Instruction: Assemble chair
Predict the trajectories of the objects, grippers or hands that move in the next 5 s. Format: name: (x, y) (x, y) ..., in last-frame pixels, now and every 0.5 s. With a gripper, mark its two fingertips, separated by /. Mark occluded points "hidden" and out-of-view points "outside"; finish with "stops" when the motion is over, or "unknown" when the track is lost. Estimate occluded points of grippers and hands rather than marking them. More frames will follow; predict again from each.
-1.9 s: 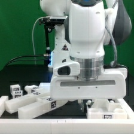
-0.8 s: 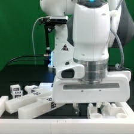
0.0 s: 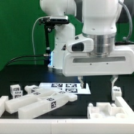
white chair leg: (116, 93) (116, 93) (116, 93) (116, 93) (116, 93) hidden hidden hidden (118, 88) (121, 91) (126, 91)
gripper: (86, 88)/(108, 87) (101, 84)/(122, 84) (105, 82)/(126, 84) (108, 89)/(128, 90) (107, 91)/(126, 94) (108, 93)/(123, 95) (110, 89)/(119, 90) (101, 69)/(110, 68) (109, 79)/(119, 78) (117, 84)/(127, 83) (120, 80)/(131, 78)

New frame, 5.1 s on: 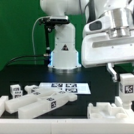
white chair leg: (127, 90) (125, 93) (123, 96) (123, 99) (124, 102) (124, 103) stops
gripper: (120, 82)/(131, 81) (118, 83)/(129, 82) (114, 86)/(125, 85) (120, 87)/(131, 86) (118, 92)/(129, 91) (118, 95)/(128, 94) (113, 96)/outside (112, 97)/outside (119, 97)/(130, 96) (119, 96)/(130, 98) (119, 96)/(131, 99)

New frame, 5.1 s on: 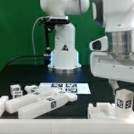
gripper: (121, 96)/outside (115, 98)/outside (114, 101)/outside (118, 99)/(130, 99) (118, 98)/(128, 100) (118, 98)/(125, 100) (113, 97)/outside (112, 99)/outside (119, 99)/(132, 99) (119, 98)/(128, 100) (121, 98)/(127, 101)

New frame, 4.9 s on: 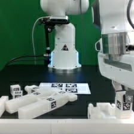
gripper: (121, 98)/(127, 101) (113, 97)/outside (110, 101)/outside (115, 101)/(130, 100) (118, 99)/(128, 101) (121, 98)/(124, 102) (118, 97)/outside (112, 100)/outside (118, 102)/(130, 103) (119, 101)/(128, 104) (121, 100)/(123, 104)

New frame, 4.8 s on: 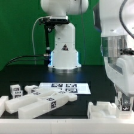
white chair leg: (124, 107) (121, 107) (120, 106) stops
gripper: (121, 100)/(125, 104) (120, 100)/(120, 104) (118, 95)/(120, 103) (114, 89)/(117, 96) (91, 85)/(98, 90) (86, 86)/(101, 91) (68, 89)/(89, 90) (65, 90)/(88, 89) (49, 88)/(69, 86) (40, 88)/(59, 84) (43, 88)/(62, 85)

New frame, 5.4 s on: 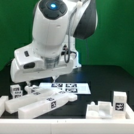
white chair leg: (37, 91) (37, 91) (37, 91) (38, 90) (41, 88) (41, 88) (44, 87) (53, 83) (63, 79) (71, 79) (76, 81)
white chair nut: (18, 95) (18, 95) (18, 95) (18, 95) (18, 95) (17, 95) (16, 95) (15, 96) (14, 96) stops
gripper: (31, 85)/(49, 82) (31, 87)/(48, 82) (28, 89)/(45, 83) (27, 90)/(44, 84) (36, 90)/(52, 85) (36, 92)/(51, 86) (33, 91)/(47, 85) (35, 90)/(43, 86) (43, 83)/(50, 81) (71, 80)/(78, 80) (77, 84)/(84, 84)

